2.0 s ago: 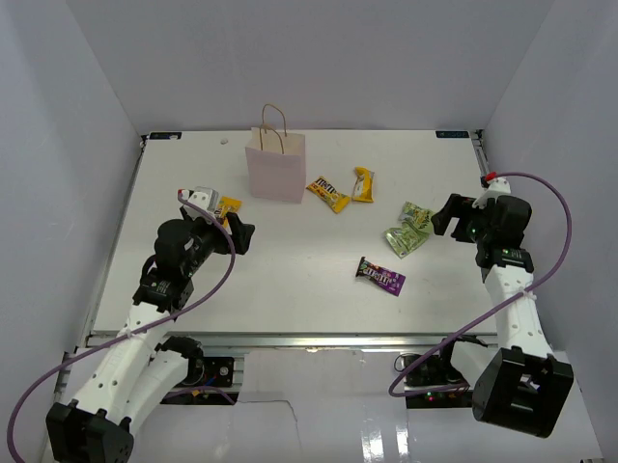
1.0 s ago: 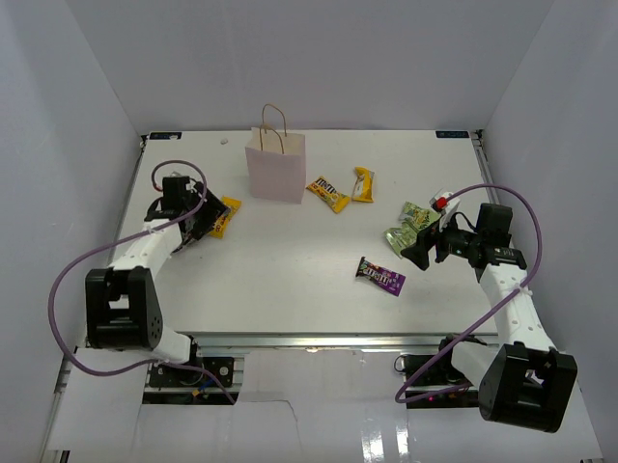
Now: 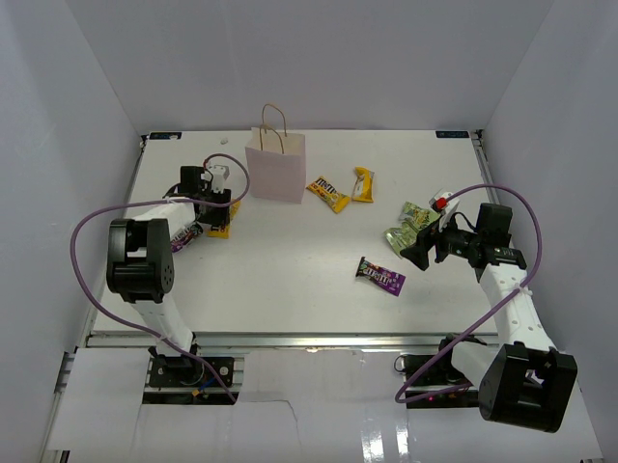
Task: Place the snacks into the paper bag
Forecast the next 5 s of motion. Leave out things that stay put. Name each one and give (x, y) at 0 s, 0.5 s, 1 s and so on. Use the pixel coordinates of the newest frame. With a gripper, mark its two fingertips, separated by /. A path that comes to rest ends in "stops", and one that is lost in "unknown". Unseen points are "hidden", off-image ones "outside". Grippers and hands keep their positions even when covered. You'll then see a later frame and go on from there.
yellow M&M's packet: (224, 218) (225, 175) (227, 126) (244, 94) (260, 96) (269, 97) hidden hidden hidden hidden hidden
green snack packet: (406, 238) (406, 238) (406, 238) (406, 238) (406, 238) (406, 238) (406, 238) (406, 238) (406, 238) (405, 238) (389, 230)
robot's left gripper: (215, 218)/(229, 221) (223, 213)/(228, 213) (222, 134)/(226, 135) (241, 98)/(245, 99) (258, 91)/(262, 92) (264, 110)/(271, 112) (264, 115)/(275, 117) (208, 137)/(238, 143) (220, 217)/(249, 228) stops
robot's right gripper: (400, 251)/(419, 232) (400, 251)/(418, 232) (400, 251)/(417, 232) (399, 251)/(417, 232) (399, 251)/(416, 232) (399, 251)/(416, 232) (399, 251)/(416, 232) (391, 243)/(416, 232) (383, 248)/(403, 228) (396, 242)/(407, 235) (387, 239)/(387, 239)

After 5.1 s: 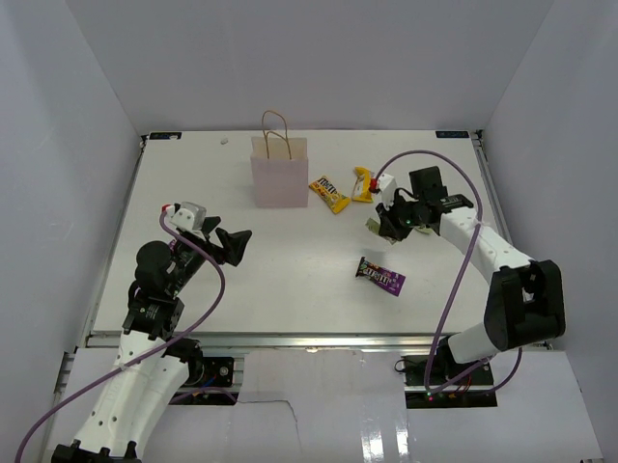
green snack packet: (385, 229) (327, 140) (299, 136) (298, 135) hidden hidden hidden hidden hidden hidden hidden
robot's left gripper: (221, 217)/(250, 230) (221, 217)/(250, 230) (222, 218)/(251, 230) (223, 218)/(252, 231) (222, 219)/(251, 229) (187, 229)/(216, 224) (184, 238)/(211, 243) (182, 224)/(206, 232) (193, 229)/(196, 230) (218, 182)/(222, 182) (236, 113)/(238, 111)
robot's right gripper: (380, 233)/(380, 232) (327, 140)/(327, 140) (300, 137)/(300, 137) (295, 138)/(296, 137) (299, 149)/(304, 141) (352, 233)/(362, 211) (372, 271)/(377, 242) (373, 269)/(378, 239) stops

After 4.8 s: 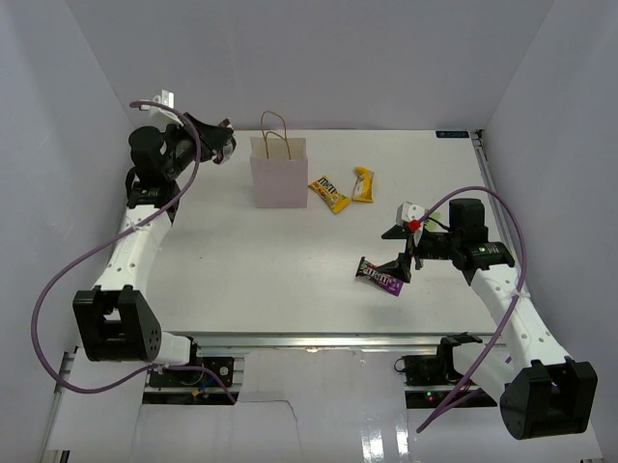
narrow purple-brown candy packet: (224, 143) (257, 128) (258, 124) hidden hidden hidden hidden hidden hidden hidden hidden
purple M&M's packet: (380, 276) (380, 276) (380, 276) (380, 276) (380, 276) (380, 276) (380, 276) (380, 277) (333, 194) (297, 131) (292, 119)
robot's left gripper: (228, 131)/(230, 130) (259, 113)/(260, 111) (261, 111)/(262, 109) (263, 121)/(268, 112) (229, 125)/(249, 125) (221, 218)/(245, 226) (227, 222)/(251, 235) stops
robot's right gripper: (375, 267)/(381, 237) (376, 266)/(382, 236) (376, 266)/(382, 236) (376, 266)/(382, 236) (371, 276)/(380, 249) (368, 291)/(378, 264) (365, 282)/(370, 262) (366, 275)/(368, 270) (327, 196)/(327, 194) (283, 117)/(284, 115) (284, 102)/(286, 99)

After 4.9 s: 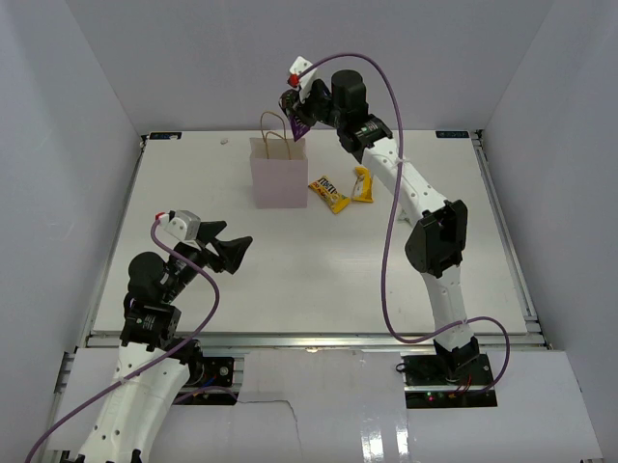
purple M&M's packet: (295, 117) (281, 128) (277, 149) hidden hidden hidden hidden hidden hidden hidden hidden
green snack packet: (419, 217) hidden hidden (419, 217) (419, 217) (419, 217) (420, 216) (412, 225) (385, 208) (330, 163) (294, 136)
robot's left gripper: (226, 222)/(251, 236) (226, 221)/(251, 236) (228, 222)/(252, 237) (230, 223)/(254, 239) (234, 224)/(256, 241) (235, 224)/(257, 240) (236, 224)/(258, 241) (263, 237)/(276, 246) (291, 245)/(304, 249) (257, 231)/(280, 245) (242, 233)/(269, 248)
robot's right gripper: (285, 104)/(287, 101) (274, 109)/(276, 107) (277, 142)/(289, 132) (328, 147)/(352, 121) (390, 223)/(408, 201) (406, 223)/(421, 202) (411, 220)/(419, 210) (407, 232)/(409, 229) (377, 218)/(378, 214) (306, 141)/(308, 136) (282, 138)/(284, 135)

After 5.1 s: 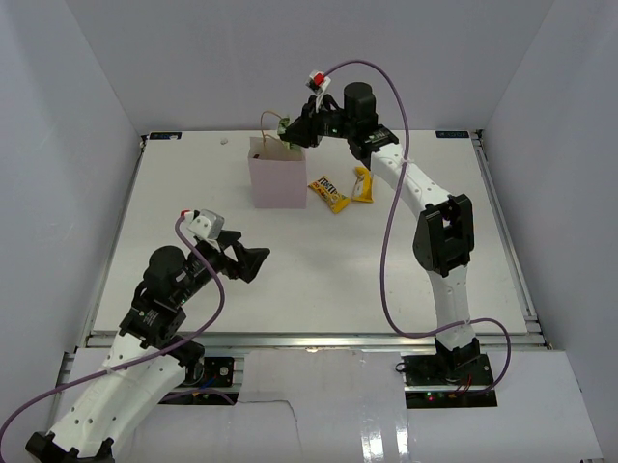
yellow M&M's packet: (329, 194) (329, 194) (329, 194) (329, 194) (329, 194) (329, 194) (329, 193) hidden hidden (340, 198) (301, 131)
robot's left gripper: (242, 233)/(269, 248) (243, 233)/(269, 249) (246, 234)/(271, 250) (269, 234)/(293, 237) (321, 216)/(348, 206) (327, 203)/(350, 192) (322, 200)/(346, 191) (318, 195)/(340, 188) (321, 197)/(332, 194) (337, 209)/(343, 211) (296, 138)/(301, 142)
robot's right gripper: (281, 135)/(283, 132) (279, 138)/(281, 136) (277, 145)/(284, 139) (331, 147)/(342, 138) (398, 236)/(420, 219) (407, 245)/(428, 225) stops

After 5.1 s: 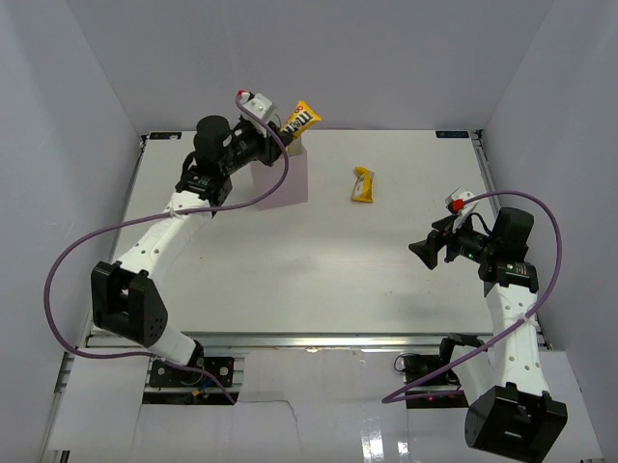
yellow M&M's packet: (296, 123) (259, 107) (269, 133) (269, 159) stops
yellow packet with white label: (363, 185) (363, 185) (363, 185) (363, 185) (363, 185) (363, 185) (363, 185) (365, 184) (327, 144) (284, 128) (272, 137)
robot's left gripper: (287, 132)/(293, 136) (251, 113)/(256, 117) (259, 125)/(265, 132) (257, 119)/(267, 131) (211, 145)/(240, 158) (217, 220)/(245, 234) stops
robot's right gripper: (409, 244)/(431, 224) (409, 245)/(430, 224) (409, 245)/(430, 224) (408, 245)/(430, 225) (379, 217)/(405, 207) (356, 172)/(382, 173) (358, 183)/(376, 185) (362, 184)/(366, 184) (346, 129)/(348, 126) (280, 126)/(281, 120) (275, 141)/(277, 124)

